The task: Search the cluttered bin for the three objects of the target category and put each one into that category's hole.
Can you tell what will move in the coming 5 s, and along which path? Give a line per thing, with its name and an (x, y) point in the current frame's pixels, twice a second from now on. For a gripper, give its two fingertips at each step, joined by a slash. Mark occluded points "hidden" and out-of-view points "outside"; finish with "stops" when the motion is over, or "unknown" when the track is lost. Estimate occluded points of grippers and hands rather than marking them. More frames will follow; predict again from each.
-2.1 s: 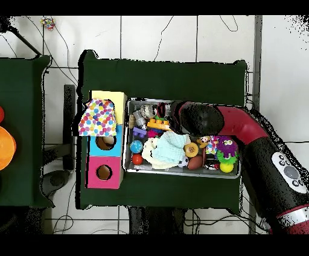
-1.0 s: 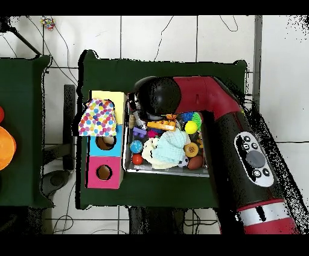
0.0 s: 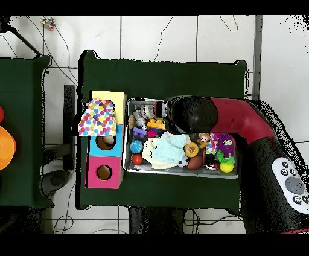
gripper: (163, 107)/(174, 106) (161, 110)/(172, 109) (170, 119)/(180, 119) (186, 125)/(195, 126) (196, 143)/(205, 144) (198, 153)/(208, 154) (195, 155)/(204, 156) (197, 155)/(205, 156) (203, 151)/(211, 152) (209, 142)/(218, 143) (209, 138)/(217, 138)

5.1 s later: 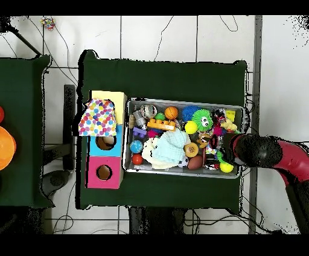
gripper: (208, 138)/(217, 139) (204, 141)/(212, 141) (202, 144)/(210, 144) (199, 144)/(206, 143) (204, 142)/(211, 141) (216, 140)/(224, 139) (222, 136)/(230, 135) (220, 128)/(230, 126) (222, 121)/(231, 118) (225, 118)/(235, 115) (231, 115)/(242, 112)

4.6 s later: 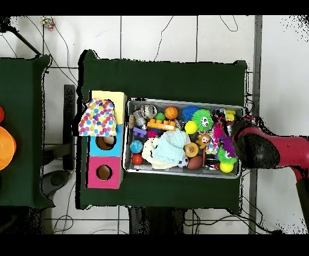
gripper: (226, 117)/(236, 114) (231, 115)/(242, 111) (224, 111)/(235, 107) (213, 121)/(224, 117) (210, 121)/(220, 117) (209, 124)/(219, 121) (215, 123)/(225, 120) (224, 114)/(234, 111) (222, 117)/(232, 114) (220, 119)/(230, 115) (217, 120)/(226, 116)

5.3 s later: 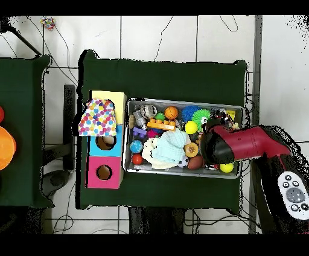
gripper: (209, 116)/(218, 111) (209, 114)/(217, 110) (220, 114)/(230, 111) (226, 108)/(237, 106) (221, 101)/(232, 98) (220, 96)/(231, 93) (213, 100)/(223, 98) (224, 104)/(235, 103) (249, 123)/(263, 123) (250, 133)/(265, 133) (248, 159)/(263, 161)

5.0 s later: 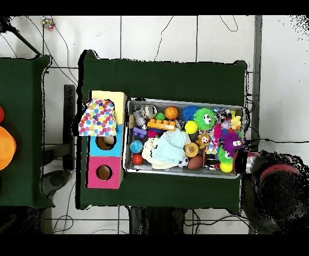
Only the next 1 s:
gripper: (249, 148)/(264, 149) (245, 166)/(259, 167) (212, 139)/(225, 137)

